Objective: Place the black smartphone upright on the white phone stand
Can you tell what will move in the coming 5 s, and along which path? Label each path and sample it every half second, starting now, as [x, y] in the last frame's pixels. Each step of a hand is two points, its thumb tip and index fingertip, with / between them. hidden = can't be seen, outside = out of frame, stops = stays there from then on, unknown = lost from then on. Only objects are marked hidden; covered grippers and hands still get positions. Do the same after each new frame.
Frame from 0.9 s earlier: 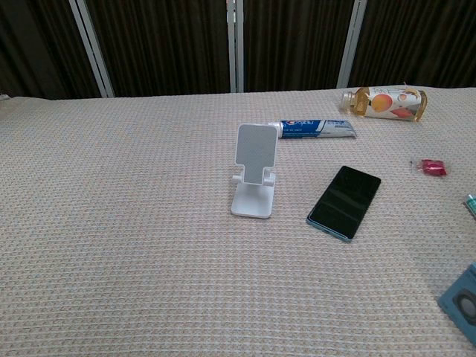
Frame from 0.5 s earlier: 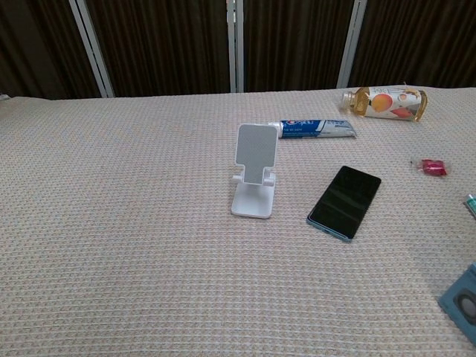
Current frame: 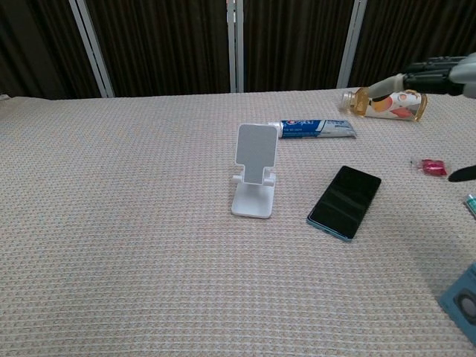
black smartphone: [344, 203] [344, 203] [344, 203] [349, 204] [356, 188] [342, 111] [283, 70] [247, 100] [252, 113] [260, 124] [263, 129]
silver five-fingered robot hand: [449, 178]/[404, 70] [391, 199]/[333, 130] [375, 212]/[310, 163] [379, 216]/[321, 171] [374, 205]/[336, 151] [363, 129]/[330, 65] [308, 78]/[251, 34] [271, 104]/[193, 80] [276, 119]/[197, 96] [283, 130]/[207, 106] [288, 134]/[211, 110]

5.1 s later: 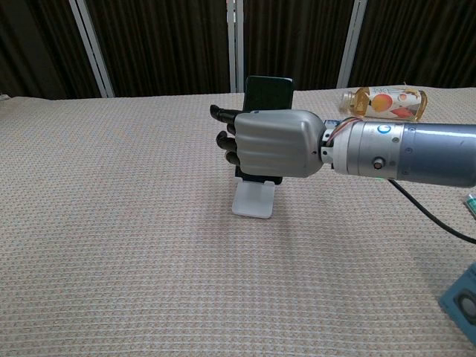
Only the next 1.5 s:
silver five-fingered robot hand: [289, 134]/[212, 111] [297, 123]/[221, 91] [335, 83]/[272, 28] outside

